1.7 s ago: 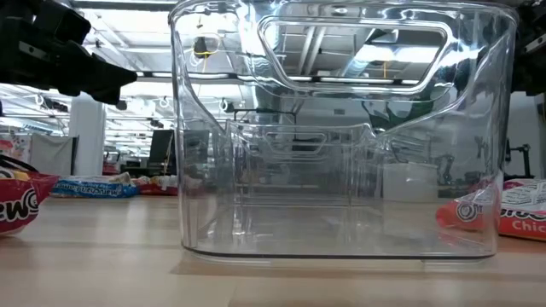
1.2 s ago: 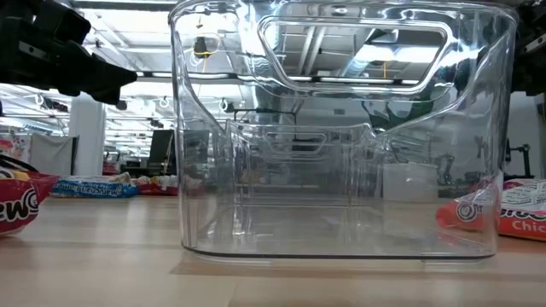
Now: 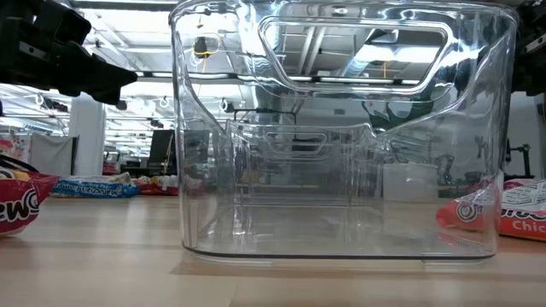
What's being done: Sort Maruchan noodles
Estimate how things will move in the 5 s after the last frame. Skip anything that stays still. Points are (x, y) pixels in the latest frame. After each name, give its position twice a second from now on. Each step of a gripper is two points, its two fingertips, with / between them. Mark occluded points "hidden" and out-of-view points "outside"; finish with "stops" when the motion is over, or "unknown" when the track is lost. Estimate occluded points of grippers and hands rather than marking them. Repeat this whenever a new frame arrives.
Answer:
robot's left gripper: (133, 80)/(133, 80) (133, 80)/(133, 80) (133, 80)/(133, 80) (133, 80)/(133, 80) (133, 80)/(133, 80) (133, 80)/(133, 80) (147, 70)/(146, 69) (163, 96)/(175, 96) (167, 157)/(170, 164) (174, 166)/(170, 176) (168, 167)/(162, 177)

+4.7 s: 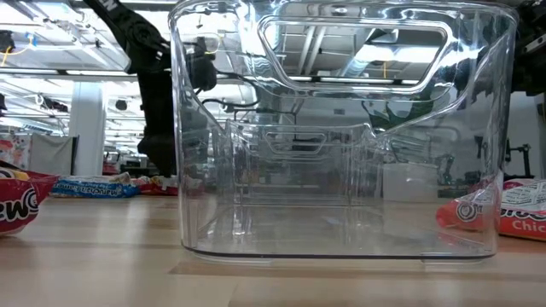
red beef ramen packet: (171, 185) (171, 185) (173, 186) (176, 185) (178, 185) (180, 185) (181, 185) (188, 174) (223, 96) (285, 116) (284, 150)
robot's left gripper: (172, 165)/(167, 176) (161, 170)/(152, 181) (164, 173)/(156, 183) (164, 169)/(164, 169) (171, 147)/(171, 147) (171, 167)/(170, 174) (168, 184)/(161, 196) (172, 165)/(172, 166) (216, 103)/(216, 103) (274, 125)/(274, 125) (267, 138)/(267, 139)

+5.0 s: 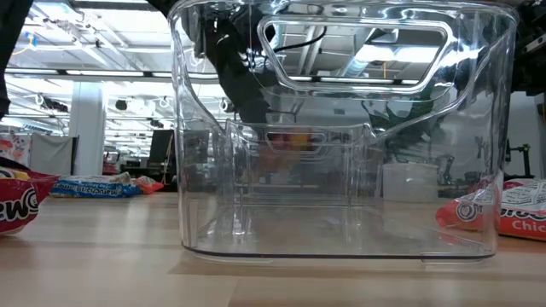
red beef ramen packet: (284, 150) (277, 175) (277, 175) (277, 175) (277, 175) (277, 175) (277, 175) (277, 175) (277, 175) (277, 175) (280, 180)
red beef ramen packet: (507, 194) (507, 194) (507, 194) (507, 194) (507, 194) (507, 194) (507, 194) (507, 194) (507, 194) (507, 194) (511, 171)
robot's left gripper: (267, 138)/(267, 139) (269, 111)/(273, 116) (253, 60)/(255, 52) (212, 18)/(206, 4) (208, 9)/outside (207, 41)/(204, 31) (206, 47)/(205, 37) stops
robot's right gripper: (436, 73)/(434, 74) (436, 73)/(434, 74) (436, 73)/(434, 74) (435, 55)/(433, 57) (427, 22)/(423, 31) (420, 57)/(417, 73) (448, 98)/(453, 107) (465, 153)/(474, 152) (489, 192)/(492, 182) (499, 208)/(500, 196) (500, 163)/(500, 163)

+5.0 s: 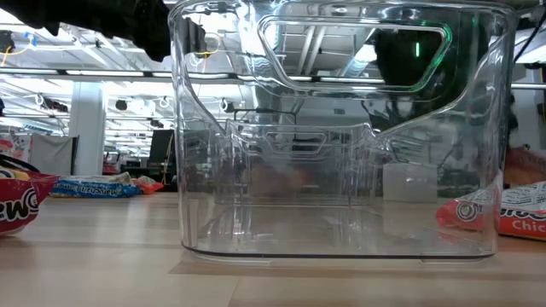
red beef ramen packet: (511, 171) (437, 66) (323, 82) (321, 128) (328, 147) (319, 163) (311, 179) stops
robot's left gripper: (206, 46)/(205, 37) (206, 44)/(205, 35) (207, 41)/(206, 32) (207, 40)/(206, 32) (207, 40)/(206, 31) (203, 42)/(202, 34) (177, 17)/(172, 1) outside (93, 54)/(25, 9) (86, 152)/outside (38, 204)/outside
robot's right gripper: (500, 163)/(500, 163) (404, 56)/(404, 56) (308, 59)/(308, 59) (313, 111)/(313, 111) (318, 121)/(321, 120) (340, 115)/(345, 111) (335, 31)/(340, 38) outside outside stops

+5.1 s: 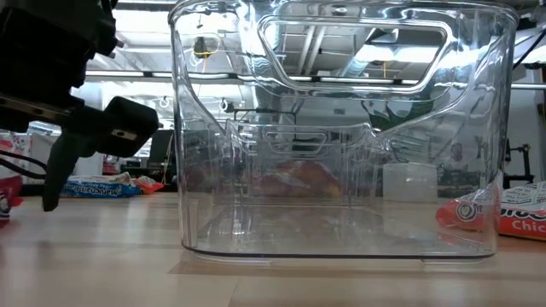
red beef ramen packet: (0, 202) (44, 191) (95, 140) (170, 162) (180, 165) (180, 165) (178, 166) (149, 193) stops
robot's left gripper: (39, 205)/outside (84, 158)/(84, 158) (123, 58)/(123, 58) outside (190, 51)/(184, 47) (194, 113)/(174, 110) (189, 136)/(170, 133) (177, 149)/(154, 144) (175, 148)/(168, 133) (176, 182)/(182, 173) (175, 183)/(183, 177)
robot's right gripper: outside outside outside outside/(403, 1) stops

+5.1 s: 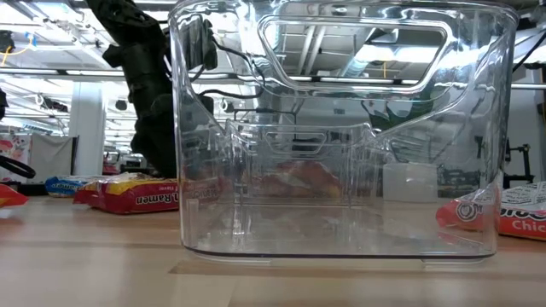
red beef ramen packet: (150, 194) (143, 194) (137, 180) (166, 118) (222, 96) (282, 118) (277, 130) (279, 144) (280, 154) stops
robot's left gripper: (175, 183)/(183, 177) (170, 196)/(176, 192) (161, 170)/(161, 170) (171, 76)/(171, 76) (239, 38)/(239, 38) (279, 86)/(279, 86) (278, 96)/(278, 96) (282, 106)/(283, 106) (287, 79)/(293, 73) (242, 43)/(242, 31) (191, 27)/(184, 12)
robot's right gripper: outside outside outside outside outside outside outside outside outside (411, 24)/(408, 32) (476, 58)/(480, 72)

